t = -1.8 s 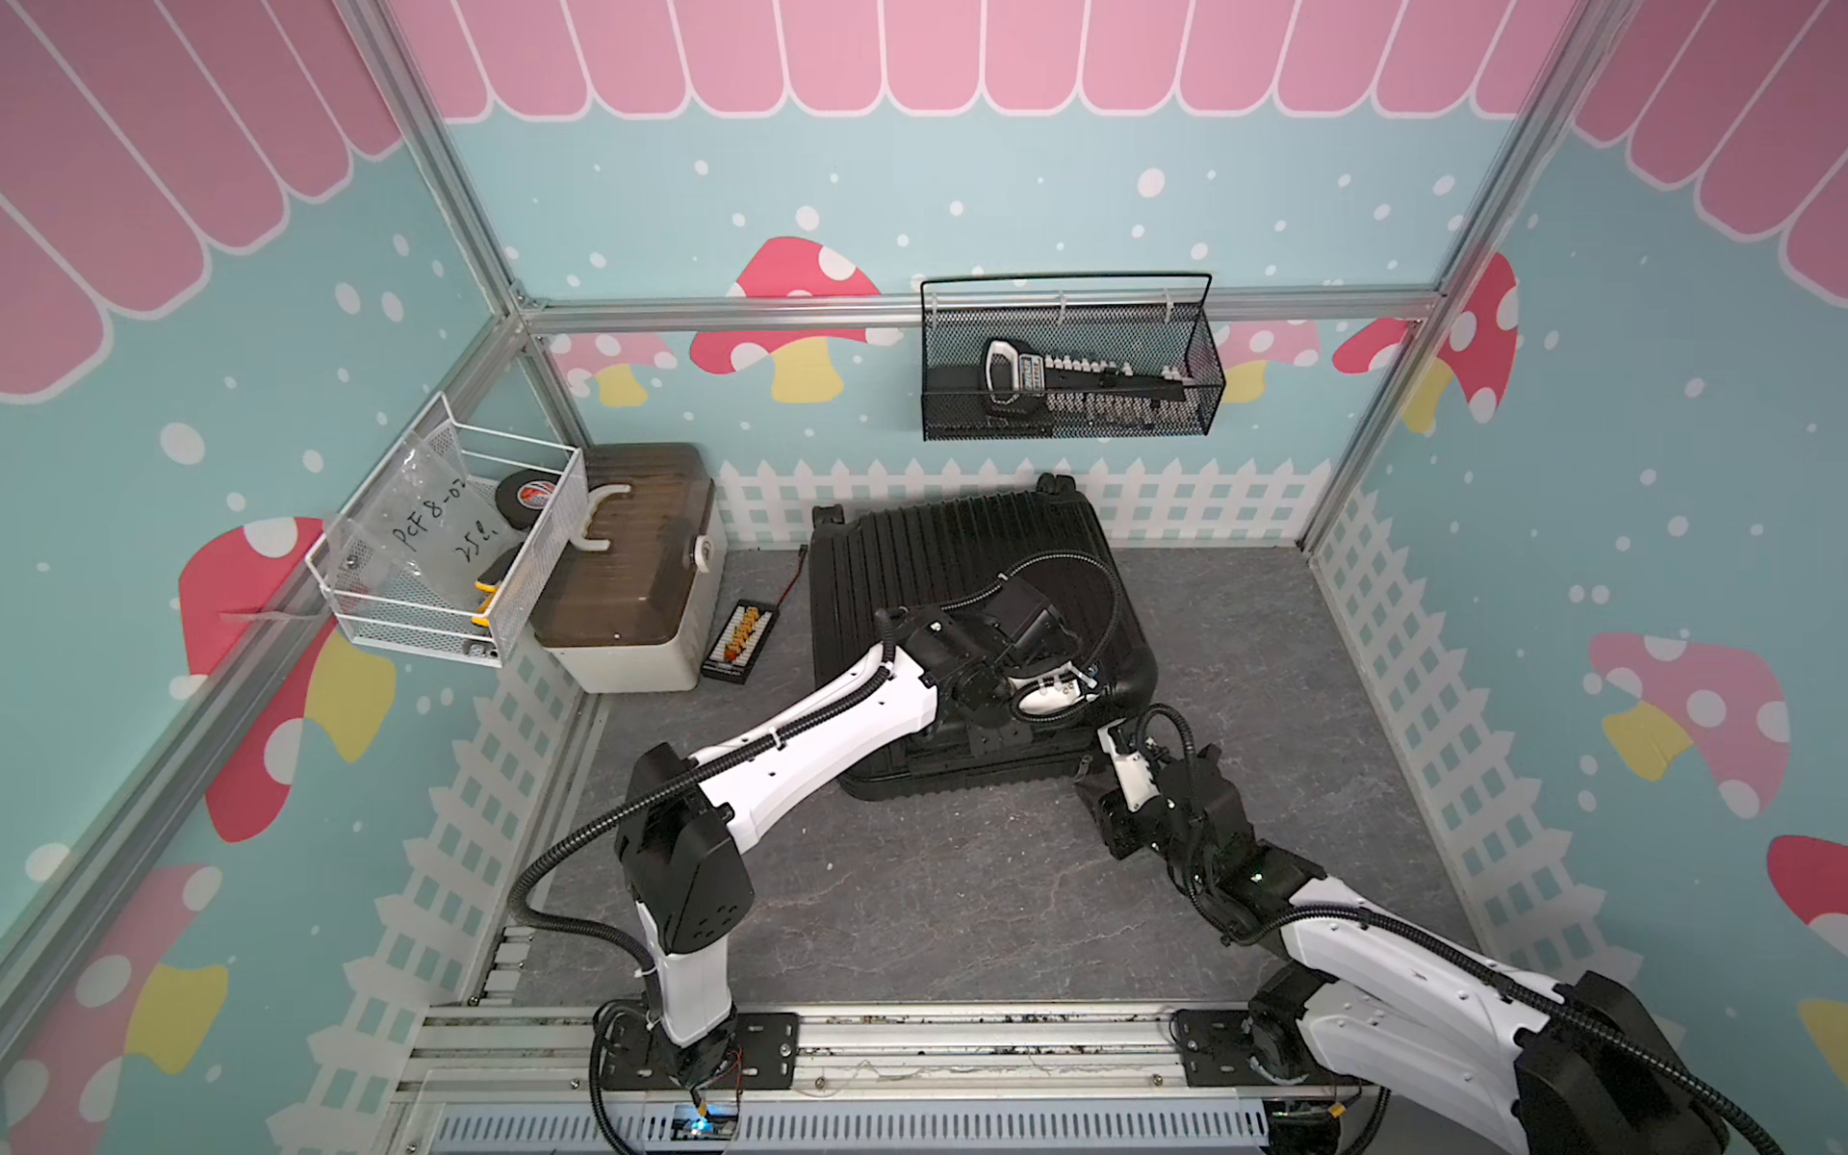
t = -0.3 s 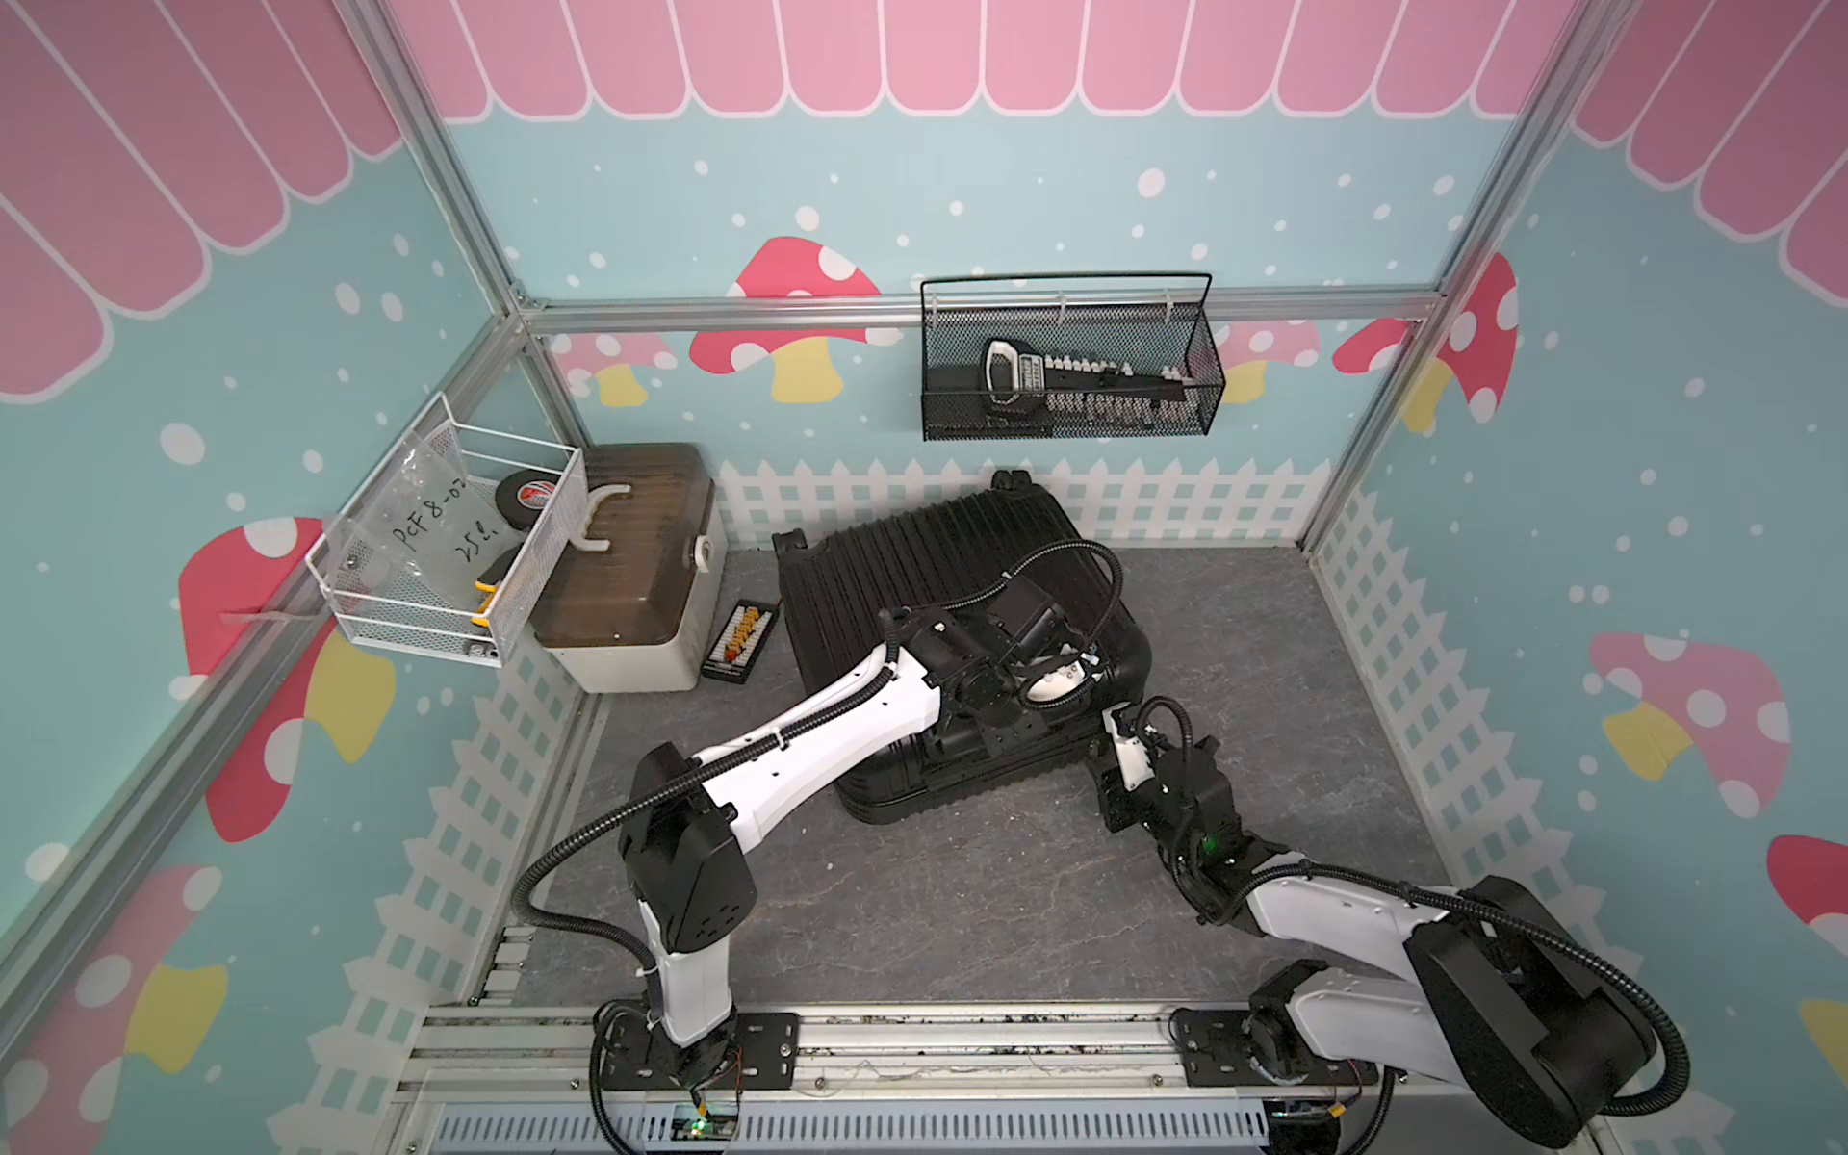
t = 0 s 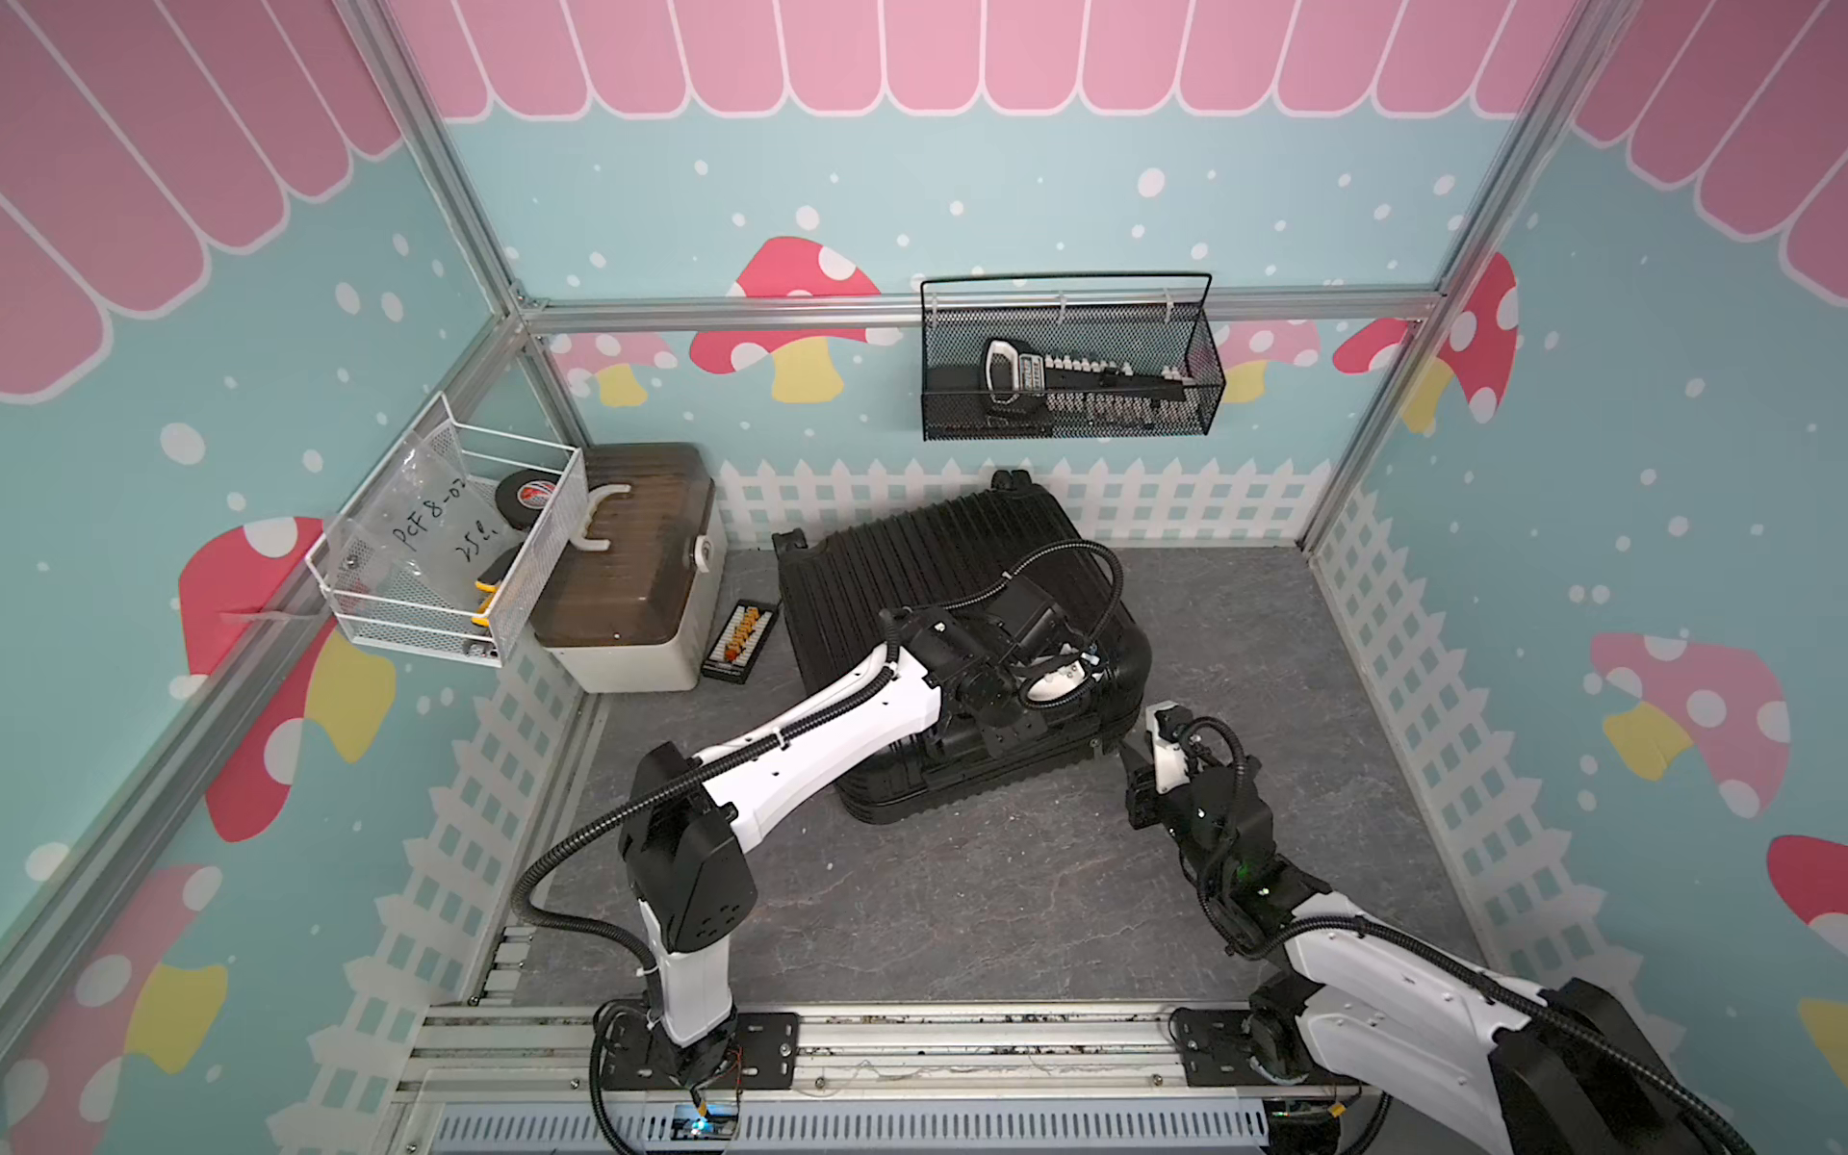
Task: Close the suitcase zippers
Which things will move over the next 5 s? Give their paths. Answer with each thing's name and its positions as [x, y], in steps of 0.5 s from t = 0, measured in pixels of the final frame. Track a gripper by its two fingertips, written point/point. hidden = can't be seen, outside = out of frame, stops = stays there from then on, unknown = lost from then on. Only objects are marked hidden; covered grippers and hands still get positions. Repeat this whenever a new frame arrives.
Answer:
robot's left gripper: [1021, 709]/[1030, 729] [1021, 709]/[1030, 729] [1021, 710]/[1030, 729] [1021, 709]/[1030, 729] [1021, 709]/[1030, 728] [1014, 700]/[1026, 729] [1005, 710]/[1013, 731] [1017, 704]/[1027, 723] [1028, 699]/[1038, 717] [1046, 688]/[1057, 704] [1063, 672]/[1075, 687]
robot's right gripper: [1121, 744]/[1145, 738] [1104, 771]/[1134, 758] [1088, 758]/[1114, 746] [1083, 757]/[1098, 749] [1085, 753]/[1089, 751] [1092, 750]/[1093, 749] [1094, 752]/[1095, 751] [1100, 749]/[1102, 748] [1077, 762]/[1078, 760] [1052, 771]/[1053, 770] [1022, 781]/[1023, 780]

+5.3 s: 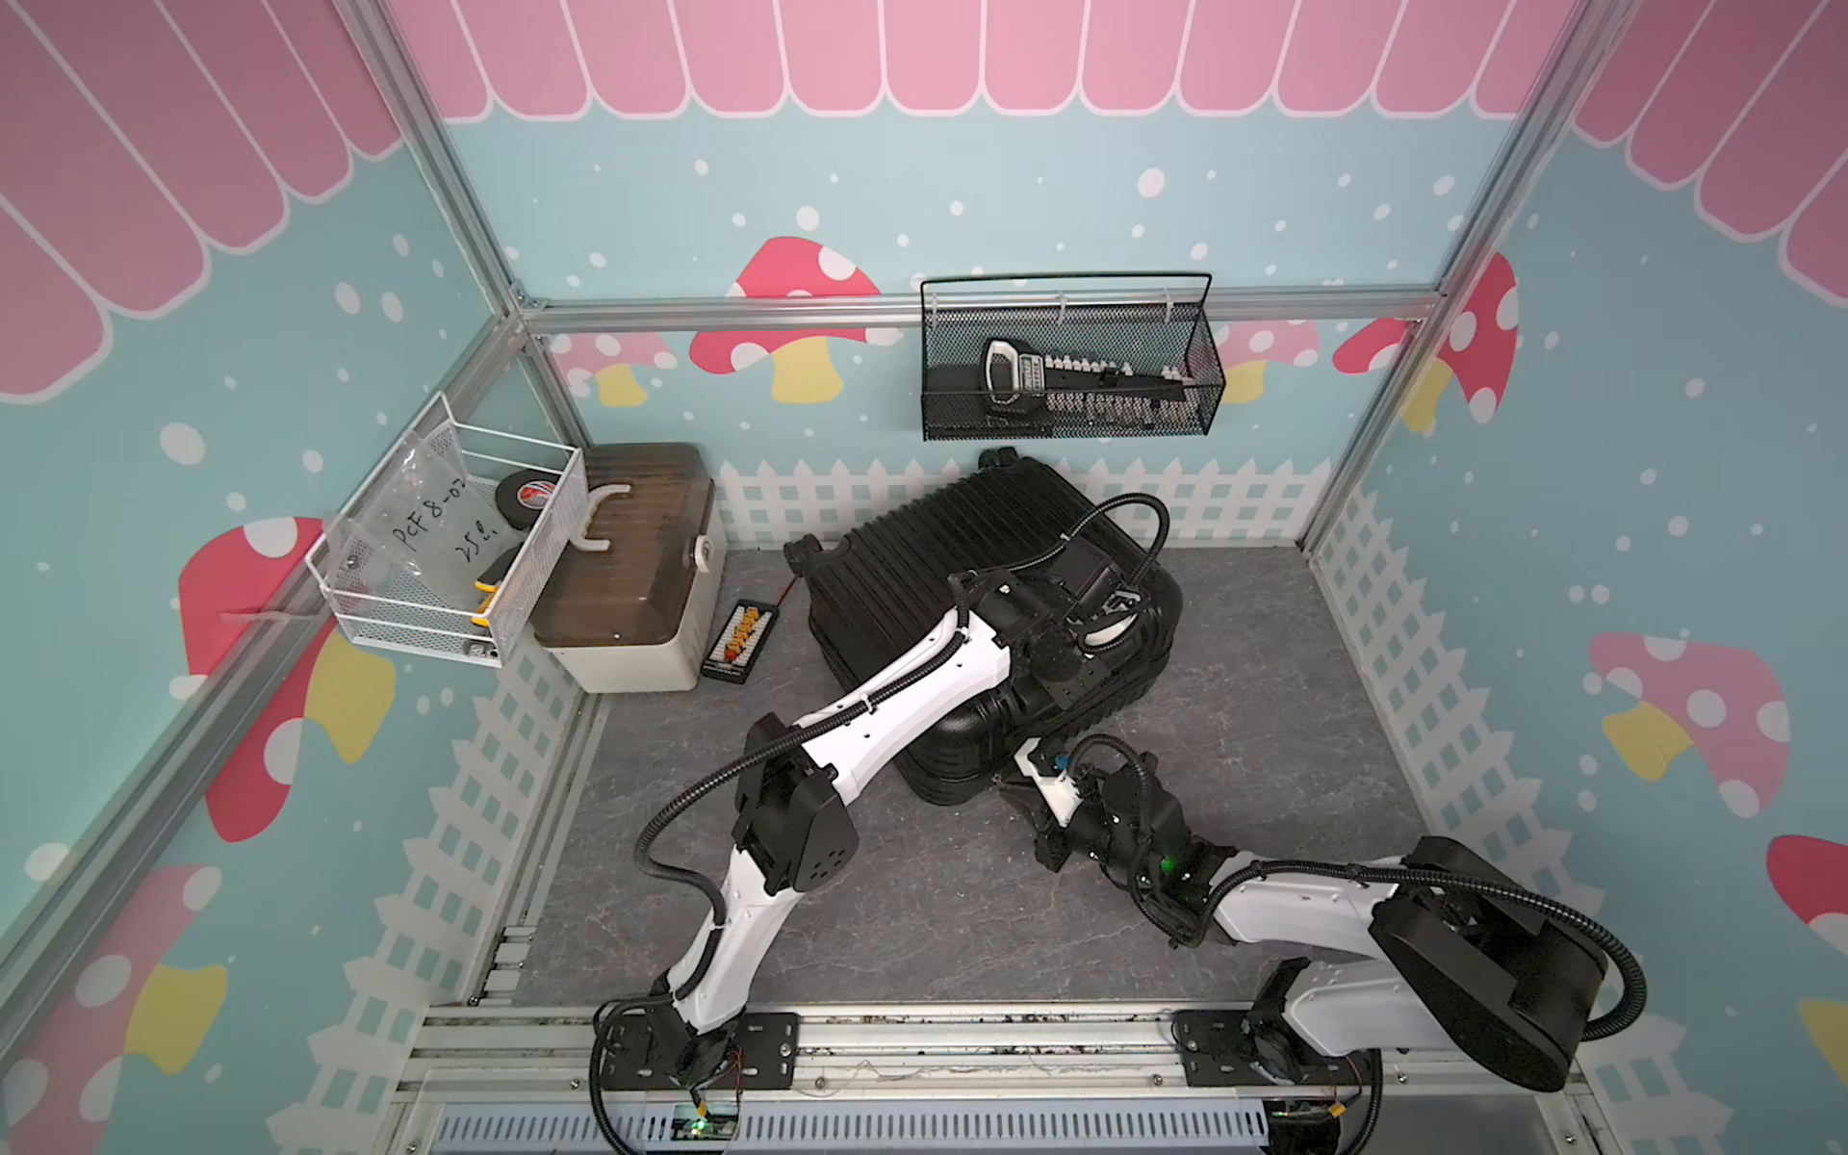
robot's left gripper: [1071, 665]/[1083, 680] [1079, 661]/[1092, 675] [1081, 661]/[1095, 675] [1102, 587]/[1130, 616] [901, 505]/[918, 510] [821, 513]/[830, 513] [829, 541]/[839, 543] [841, 590]/[850, 592] [854, 636]/[862, 638] [845, 661]/[871, 668] [825, 643]/[842, 683]
robot's right gripper: [1002, 792]/[1003, 791] [975, 804]/[977, 803] [958, 803]/[959, 802] [963, 810]/[964, 809] [964, 810]/[965, 809] [965, 810]/[966, 809] [976, 810]/[977, 809] [1033, 823]/[1035, 822] [1105, 809]/[1106, 808] [1149, 785]/[1151, 785] [1148, 783]/[1150, 782]

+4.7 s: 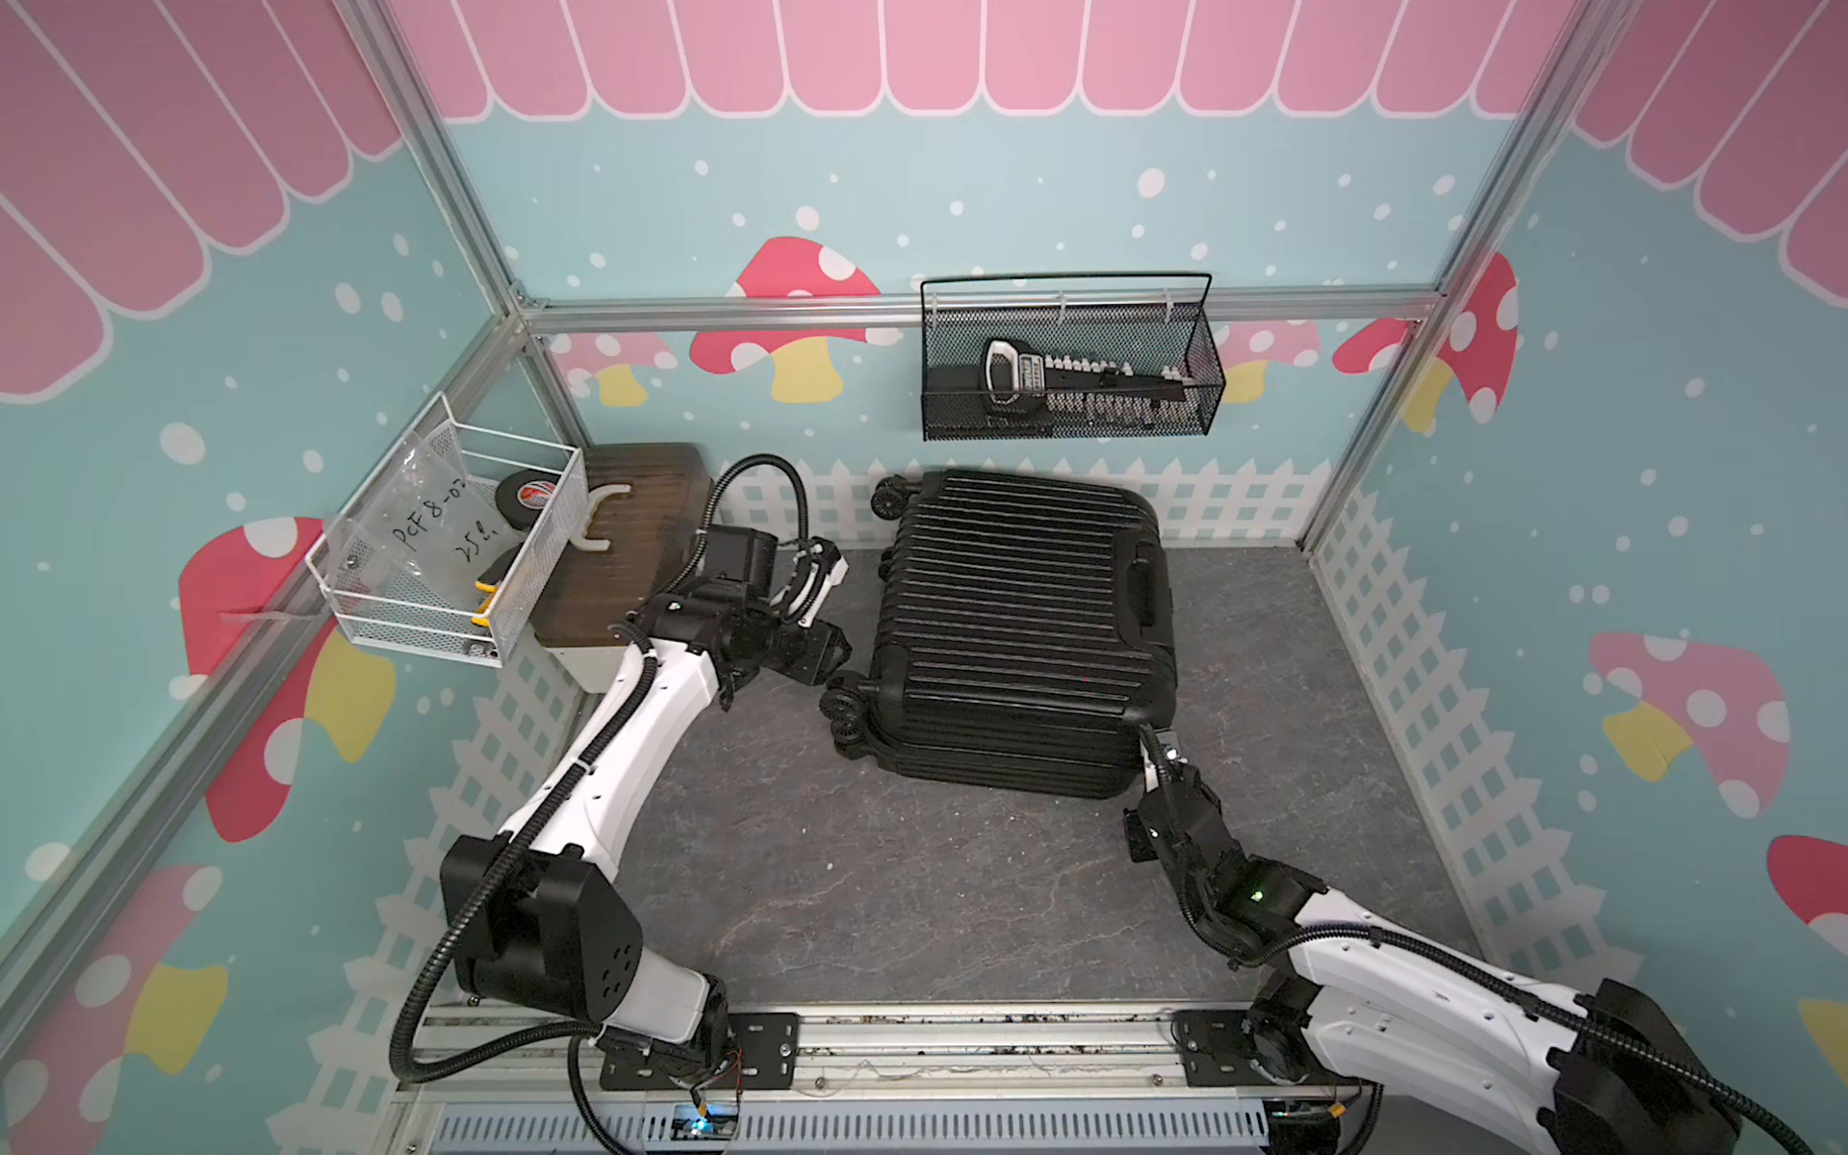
robot's left gripper: [821, 641]/[849, 654] [836, 658]/[842, 703] [850, 671]/[850, 713] [852, 687]/[851, 713] [844, 676]/[847, 704] [850, 683]/[857, 711] [868, 727]/[884, 755] [894, 743]/[914, 768] [915, 750]/[936, 773] [946, 752]/[969, 772] [985, 750]/[1008, 770]
robot's right gripper: [1149, 783]/[1150, 783] [1148, 782]/[1149, 782] [1146, 782]/[1148, 781] [1145, 781]/[1147, 781] [1124, 791]/[1126, 790] [1108, 787]/[1110, 786] [1103, 777]/[1105, 776] [1098, 777]/[1099, 776] [1089, 779]/[1091, 779] [1059, 789]/[1060, 788] [1035, 799]/[1036, 798]

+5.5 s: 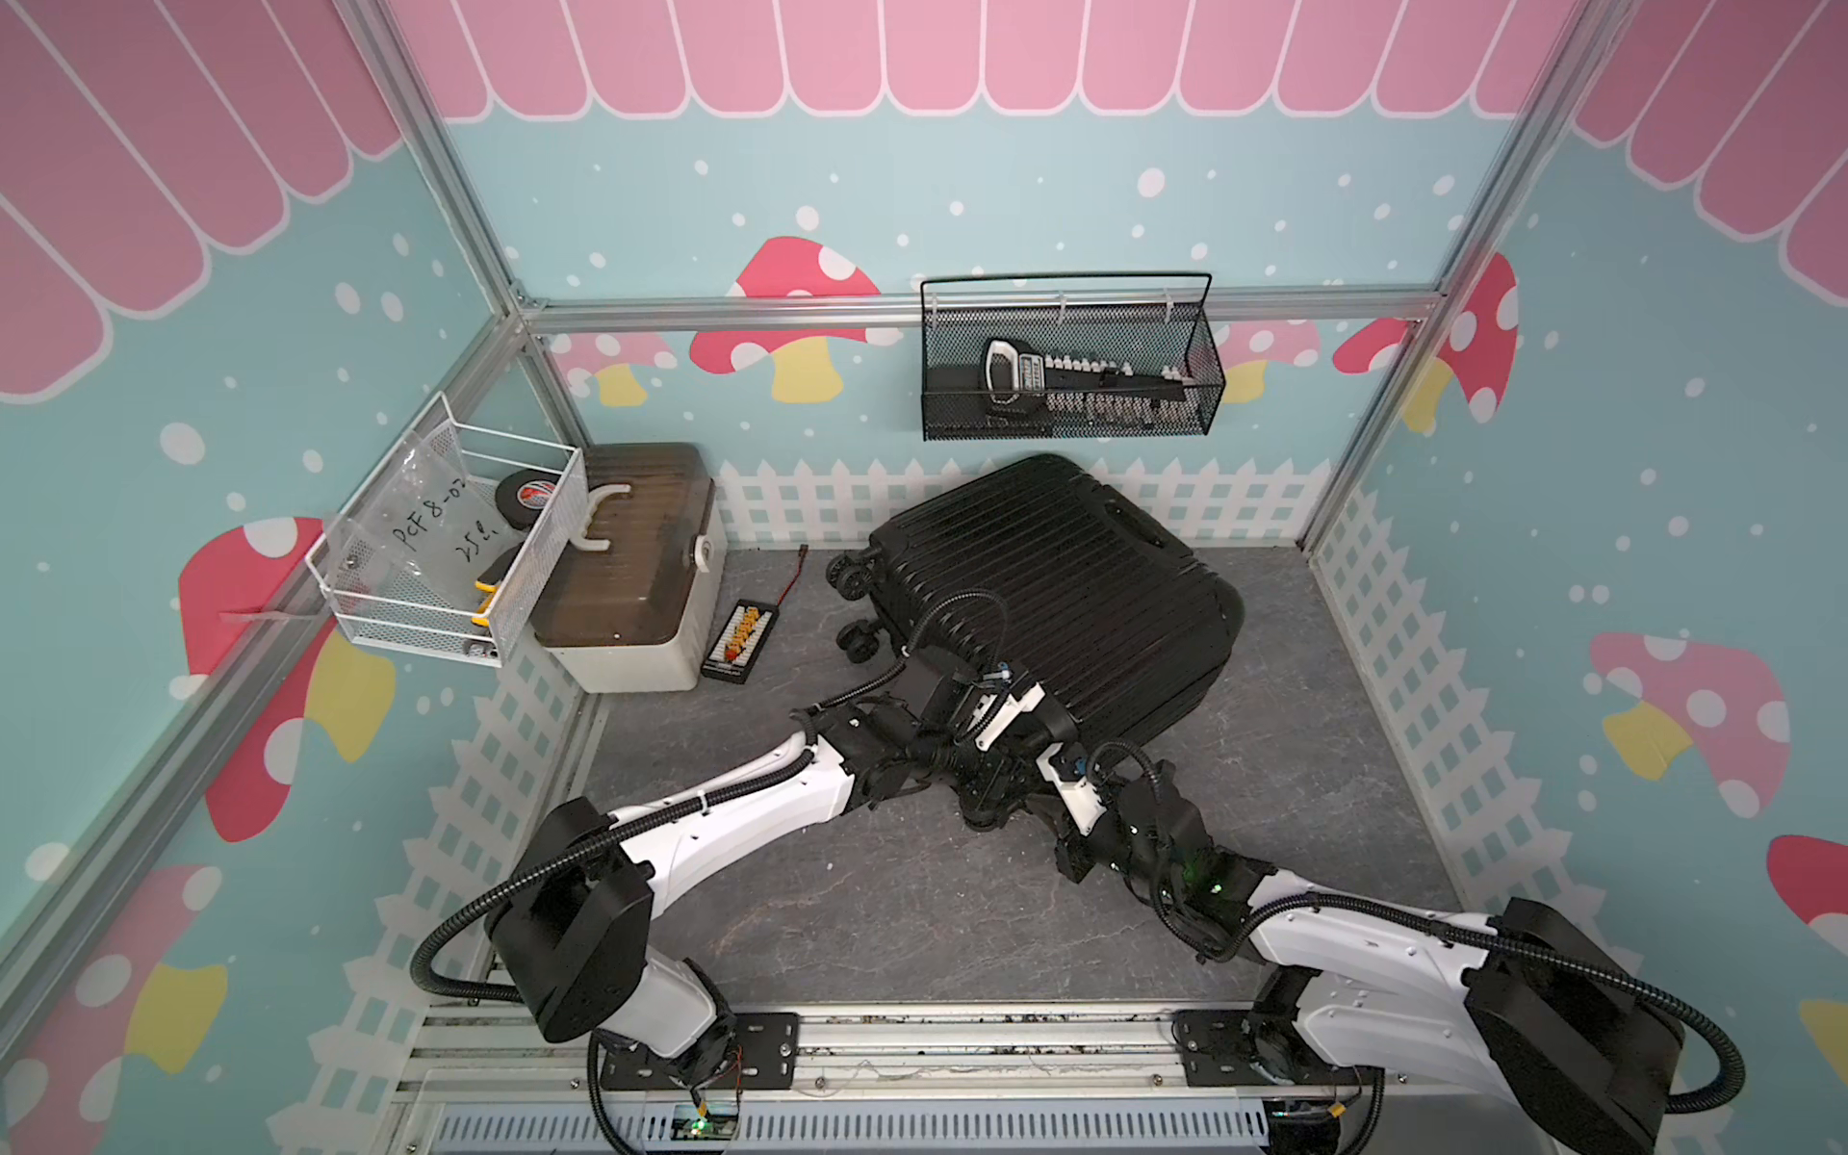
black ribbed suitcase: [1045, 618] [1048, 618] [1048, 618] [1048, 618] [1046, 618] [1019, 621] [985, 630] [971, 638] stops
robot's left gripper: [1019, 764]/[1040, 783] [999, 710]/[1041, 757] [811, 566]/[869, 590] [815, 554]/[860, 587] [843, 574]/[862, 593] [813, 618]/[836, 629] [800, 686]/[829, 687] [810, 729]/[839, 727] [808, 695]/[867, 720] [977, 685]/[1010, 761] [1026, 663]/[1043, 741]
robot's right gripper: [1027, 802]/[1028, 801] [1048, 802]/[1050, 801] [1053, 802]/[1054, 801] [1053, 803]/[1054, 802] [1053, 803]/[1054, 802] [1073, 797]/[1075, 796] [1105, 776]/[1107, 776] [1130, 757]/[1132, 756] stops

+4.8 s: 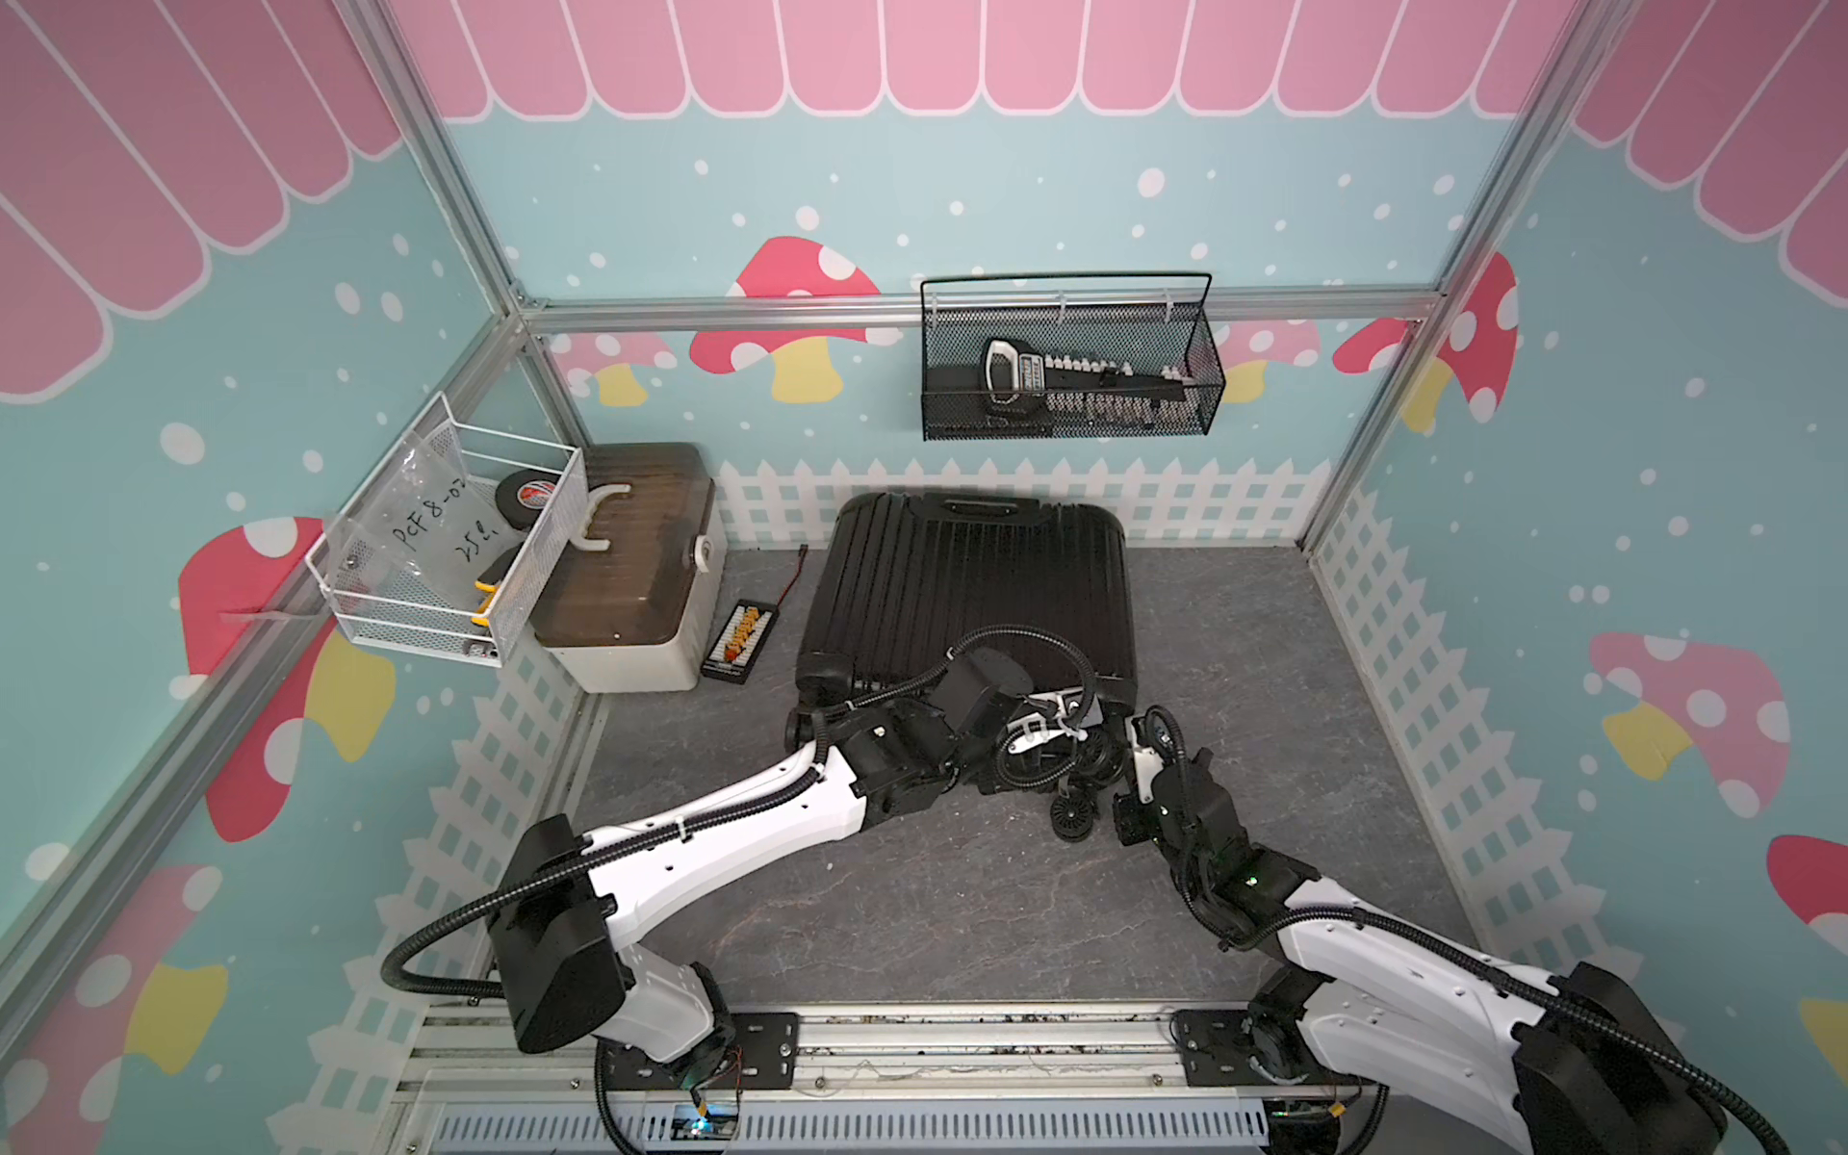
robot's left gripper: [1014, 666]/[1034, 745] [1028, 652]/[1047, 728] [1027, 642]/[1049, 715] [1027, 641]/[1051, 713] [1062, 625]/[1101, 695] [871, 541]/[960, 560] [644, 684]/[727, 653] [665, 754]/[741, 736] [706, 700]/[776, 693] stops
robot's right gripper: [1125, 766]/[1126, 766] [1120, 772]/[1121, 771] [1090, 776]/[1092, 776] [1077, 775]/[1078, 774] [1097, 786]/[1123, 777] [1158, 779]/[1201, 780] [1188, 748]/[1237, 755] [1244, 717]/[1295, 728] [1224, 717]/[1273, 723] [1192, 702]/[1264, 704] [1191, 700]/[1263, 702]

